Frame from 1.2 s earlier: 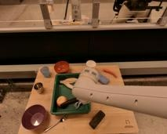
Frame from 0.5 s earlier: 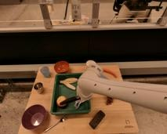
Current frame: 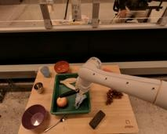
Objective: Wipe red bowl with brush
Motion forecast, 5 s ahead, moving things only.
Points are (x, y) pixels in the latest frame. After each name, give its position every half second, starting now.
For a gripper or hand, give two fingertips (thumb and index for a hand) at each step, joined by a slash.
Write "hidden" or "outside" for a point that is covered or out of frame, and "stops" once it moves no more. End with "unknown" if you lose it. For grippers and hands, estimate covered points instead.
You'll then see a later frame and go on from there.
black brush: (69, 94) (67, 90) (66, 87) (65, 83) (63, 80) (62, 78) (61, 75) (61, 72) (61, 69) (59, 65) (58, 63)
human hand: (124, 16)/(120, 18) (125, 17)/(121, 19) (125, 18)/(121, 20) (126, 19)/(121, 21) (126, 19)/(121, 22) (128, 17)/(124, 19) outside outside outside outside outside
robot's right gripper: (80, 90)/(79, 89) (78, 87)/(77, 86) (76, 82)/(76, 81) (73, 76)/(73, 76) (72, 75)/(71, 74) (71, 75)/(70, 74) (68, 71)/(68, 70) (69, 71)/(68, 70) (67, 69)/(66, 68) (64, 66)/(64, 65) (61, 64)/(61, 63)

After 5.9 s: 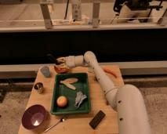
black brush: (54, 60) (53, 60) (53, 61) (54, 62) (54, 62) (55, 62) (53, 62) (54, 63) (54, 65) (54, 67) (57, 64)
robot's right gripper: (56, 63)/(56, 62) (55, 63)/(55, 62) (56, 64)/(56, 63) (57, 65)/(57, 64) (58, 66)/(58, 65) (58, 65)/(58, 65) (57, 65)/(57, 64) (52, 66)/(52, 65) (52, 69)/(52, 68) (58, 69)/(58, 69) (61, 67)/(61, 66)

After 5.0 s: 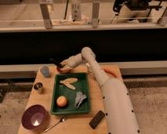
black brush: (57, 64) (55, 63) (52, 65) (53, 66) (57, 65) (56, 64) (52, 66) (56, 68) (58, 67) (57, 65) (55, 65)
robot's right gripper: (61, 67)/(61, 66) (57, 66)/(57, 65) (54, 68)/(54, 67) (58, 69)/(57, 68) (62, 68)/(62, 67) (61, 66)/(60, 65) (55, 68)/(55, 67) (59, 71)/(58, 70) (64, 69)/(64, 68) (63, 66)/(62, 65) (57, 68)/(57, 67)

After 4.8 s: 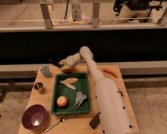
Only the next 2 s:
black brush: (56, 64) (53, 67) (53, 68) (55, 67) (56, 65)
red bowl: (67, 67) (63, 66) (63, 66) (64, 67) (65, 67)
robot's right gripper: (59, 67)/(59, 66) (54, 71)/(54, 70) (62, 70)/(61, 69) (61, 66)/(60, 65) (60, 67)/(59, 66)

